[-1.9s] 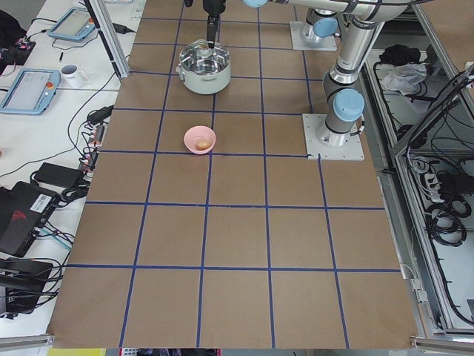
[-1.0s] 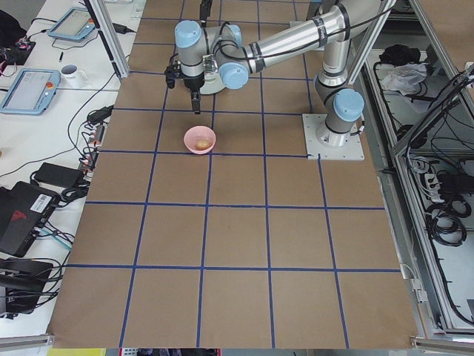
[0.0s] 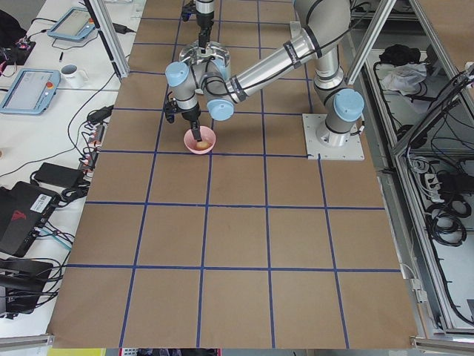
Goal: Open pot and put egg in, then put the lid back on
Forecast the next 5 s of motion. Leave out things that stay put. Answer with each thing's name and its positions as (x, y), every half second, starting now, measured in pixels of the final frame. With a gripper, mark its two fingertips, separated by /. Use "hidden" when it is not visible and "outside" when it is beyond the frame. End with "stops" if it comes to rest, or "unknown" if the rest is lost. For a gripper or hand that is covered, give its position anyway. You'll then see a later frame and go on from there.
brown egg: (202, 145) (202, 145) (202, 145) (202, 144) (203, 144) (203, 144) (204, 144) (204, 144) (204, 142) (204, 138) (203, 110)
glass pot lid: (204, 57) (204, 54) (203, 51) (204, 40) (205, 24) (207, 8) (208, 0) (208, 0) (209, 0) (210, 0) hidden
robot's left gripper: (200, 141)/(198, 126) (201, 143)/(200, 128) (202, 145)/(201, 129) (202, 145)/(202, 130) (201, 146)/(203, 131) (201, 147)/(203, 131) (201, 148)/(203, 132) (202, 148)/(203, 133) (203, 146)/(204, 138) (201, 142)/(202, 135) (200, 121)/(201, 113)
robot's right gripper: (204, 54)/(208, 43) (205, 56)/(208, 47) (205, 52)/(207, 46) (205, 34)/(207, 28) (206, 5)/(208, 0) outside outside stops

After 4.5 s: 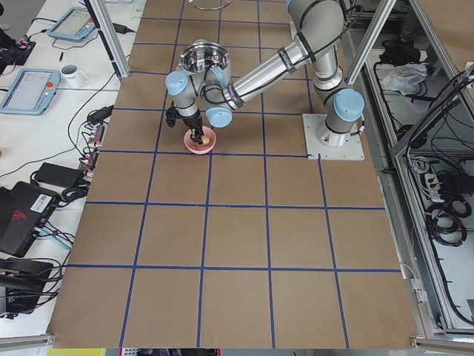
brown egg: (204, 139) (203, 112) (202, 88) (203, 75) (204, 62) (204, 65) stops
glass pot lid: (210, 0) hidden hidden hidden hidden hidden hidden hidden hidden hidden (208, 10)
robot's left gripper: (201, 143)/(202, 136) (200, 123)/(201, 115) (201, 85)/(201, 78) (202, 61)/(201, 54) (202, 62)/(201, 55) (205, 69)/(204, 63) (205, 69)/(204, 63) (205, 71)/(203, 58) (206, 63)/(204, 49) (220, 46)/(217, 32) (239, 38)/(236, 25)
robot's right gripper: outside outside outside outside outside outside outside outside outside outside (211, 2)/outside

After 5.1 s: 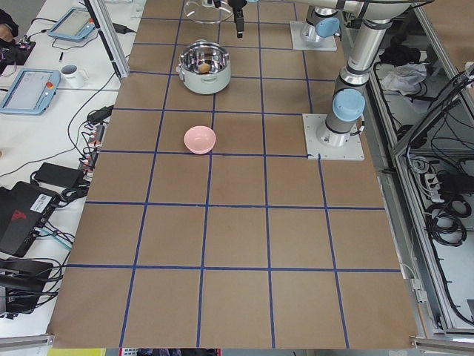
glass pot lid: (208, 10) (206, 25) (204, 39) (203, 48) (203, 53) (203, 54) stops
robot's left gripper: (239, 38)/(236, 25) (235, 45)/(235, 29) (235, 49)/(236, 33) (234, 52)/(236, 37) (234, 51)/(235, 37) (233, 52)/(234, 37) (233, 52)/(234, 37) (232, 50)/(233, 35) (230, 50)/(231, 34) stops
robot's right gripper: (210, 5)/(211, 0) (209, 22)/(210, 17) (206, 36)/(208, 31) (205, 46)/(207, 40) (205, 51)/(207, 45) (205, 53)/(207, 47) (204, 54)/(206, 48) (205, 53)/(207, 48) (206, 55)/(208, 49) (207, 55)/(208, 50) (207, 49)/(209, 40)

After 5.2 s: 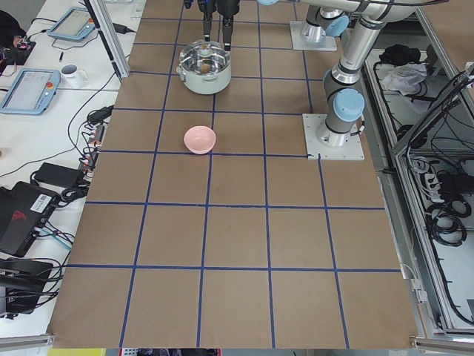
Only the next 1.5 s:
robot's right gripper: (208, 42)/(210, 32) (209, 7)/outside outside outside

